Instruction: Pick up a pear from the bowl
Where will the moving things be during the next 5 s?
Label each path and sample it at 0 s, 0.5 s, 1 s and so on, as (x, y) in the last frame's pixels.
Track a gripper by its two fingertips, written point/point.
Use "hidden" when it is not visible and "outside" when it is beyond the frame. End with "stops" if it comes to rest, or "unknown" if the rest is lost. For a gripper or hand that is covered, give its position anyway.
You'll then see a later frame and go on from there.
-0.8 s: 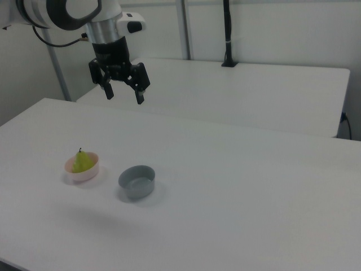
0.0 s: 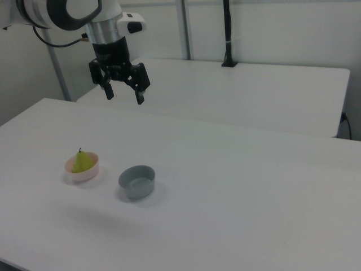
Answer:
green pear: (83, 163) (83, 163) (83, 163) (83, 163) (83, 163) (83, 163) (84, 163) (83, 161) (82, 151) (88, 134) (107, 127)
gripper: (141, 103)/(113, 99) (138, 106)/(106, 107) (119, 111)/(88, 115) (96, 119)/(68, 117) (87, 140)/(64, 137) (91, 154)/(68, 152) (89, 162)/(76, 161) (88, 161)/(76, 160) (82, 146)/(70, 146) (86, 127)/(74, 126) (111, 117)/(98, 116)

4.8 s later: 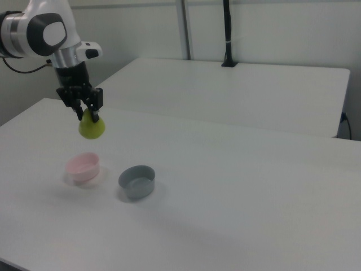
green pear: (91, 125) (124, 130) (157, 135) (179, 146) (186, 163) (193, 180) (195, 185) stops
gripper: (96, 121)/(84, 120) (129, 113)/(115, 112) (157, 119)/(142, 119) (191, 146)/(176, 145) (200, 170)/(186, 168) (202, 181)/(188, 179) (208, 178)/(182, 174) (202, 165)/(175, 159) (176, 146)/(150, 139) (148, 126)/(124, 118) (137, 118)/(112, 111)

